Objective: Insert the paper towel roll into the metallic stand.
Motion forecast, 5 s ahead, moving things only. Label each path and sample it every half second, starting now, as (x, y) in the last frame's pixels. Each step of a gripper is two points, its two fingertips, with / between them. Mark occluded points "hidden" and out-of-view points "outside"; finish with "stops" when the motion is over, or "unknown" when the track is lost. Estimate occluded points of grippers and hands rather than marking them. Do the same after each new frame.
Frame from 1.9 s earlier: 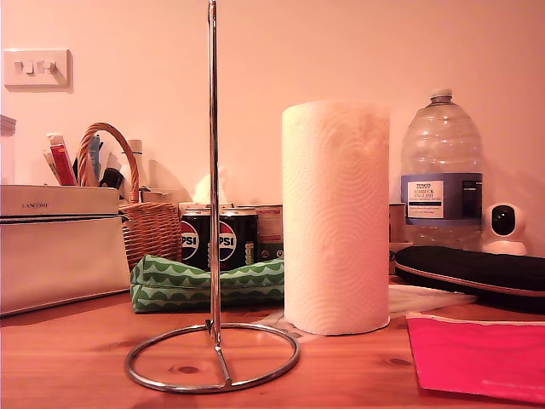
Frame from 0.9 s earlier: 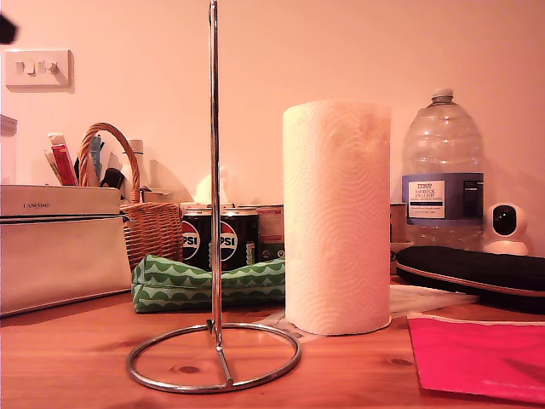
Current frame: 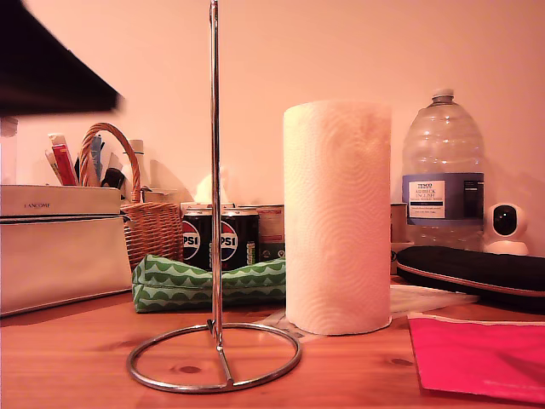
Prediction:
metal paper towel stand: (214, 223) (214, 223) (214, 223) (214, 223) (214, 223) (203, 222) (213, 212) (193, 141) (157, 117) (140, 111) (129, 121)
left gripper: (114, 104)/(118, 99) (137, 182)/(177, 168) (165, 243)/(214, 223) (226, 266)/(197, 249) (234, 290)/(193, 276) (217, 298)/(194, 288) (224, 291)/(206, 287) (222, 228)/(208, 225) (181, 227)/(168, 223) (170, 218)/(156, 216) (144, 240)/(129, 239)
right gripper: outside outside outside outside outside outside outside (535, 70)/(539, 78) (505, 64)/(513, 73) outside (337, 3)/(353, 19)

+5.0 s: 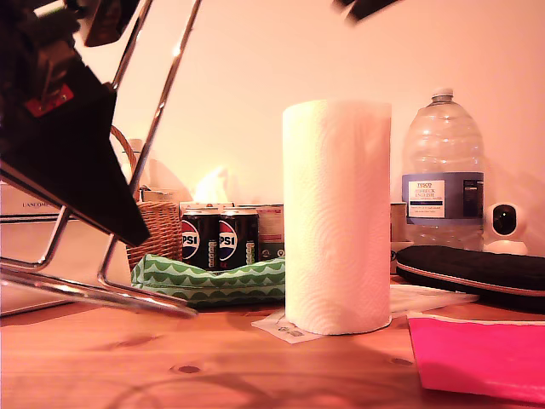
metal paper towel stand: (129, 121) (124, 118) (118, 129) (113, 140) (113, 168) (121, 204) (114, 209) (114, 209) (127, 202) (140, 183) (188, 147)
white paper towel roll: (336, 217) (336, 217) (345, 189) (353, 160) (373, 110) (399, 45) (381, 24) (341, 2) (307, 4) (300, 7) (311, 14)
left gripper: (144, 240)/(129, 239) (139, 238)/(124, 236) (129, 243)/(115, 241) (119, 249)/(106, 246) (105, 271)/(94, 267) (94, 304)/(83, 298) (86, 303)/(77, 297) (86, 303)/(77, 297) (100, 300)/(89, 295) (109, 287)/(99, 283) (170, 250)/(160, 246)
right gripper: (337, 3)/(353, 19) (318, 73)/(334, 79) (324, 70)/(340, 74) (330, 67)/(347, 68) (334, 65)/(351, 65) outside outside outside outside outside outside

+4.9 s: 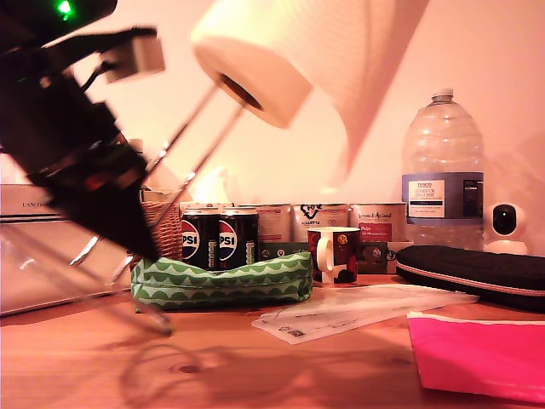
metal paper towel stand: (177, 154) (232, 118) (277, 130) (278, 143) (279, 156) (274, 164) (278, 168) (307, 176) (312, 186) (298, 197) (284, 209)
white paper towel roll: (310, 13) (313, 20) (332, 34) (322, 56) (313, 79) (305, 90) (307, 95) (325, 97) (323, 95) (306, 91) (288, 87)
clear plastic wrapper: (359, 310) (359, 310) (359, 310) (359, 310) (359, 310) (359, 310) (361, 307) (368, 300) stops
left gripper: (157, 260)/(147, 256) (221, 211)/(213, 209) (272, 208)/(262, 205) (276, 236)/(266, 233) (280, 265)/(270, 261) (276, 277)/(266, 272) (276, 281)/(266, 276) (269, 296)/(258, 284) (248, 282)/(239, 270) (217, 249)/(213, 239) (187, 216)/(188, 209)

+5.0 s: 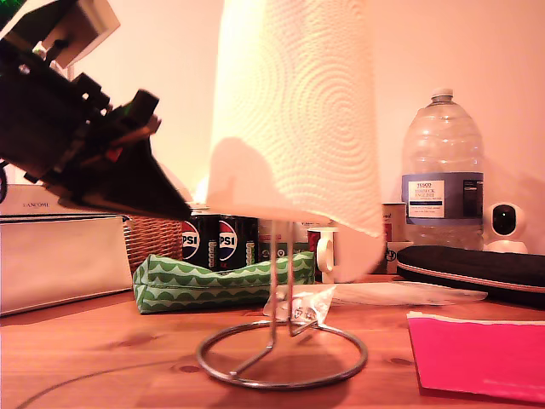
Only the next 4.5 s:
white paper towel roll: (288, 87) (299, 85) (295, 88) (292, 123) (296, 223) stops
left gripper: (187, 216)/(188, 209) (178, 228)/(181, 222) (177, 230)/(179, 224) (175, 233)/(178, 227) (173, 220)/(176, 214) (165, 181)/(167, 176) (132, 153)/(135, 147) (91, 147)/(93, 141) (74, 136)/(77, 130) (61, 92)/(63, 85)
right gripper: outside outside outside outside outside outside (355, 34)/(360, 36) (414, 71)/(420, 74) (505, 86)/(509, 90) outside

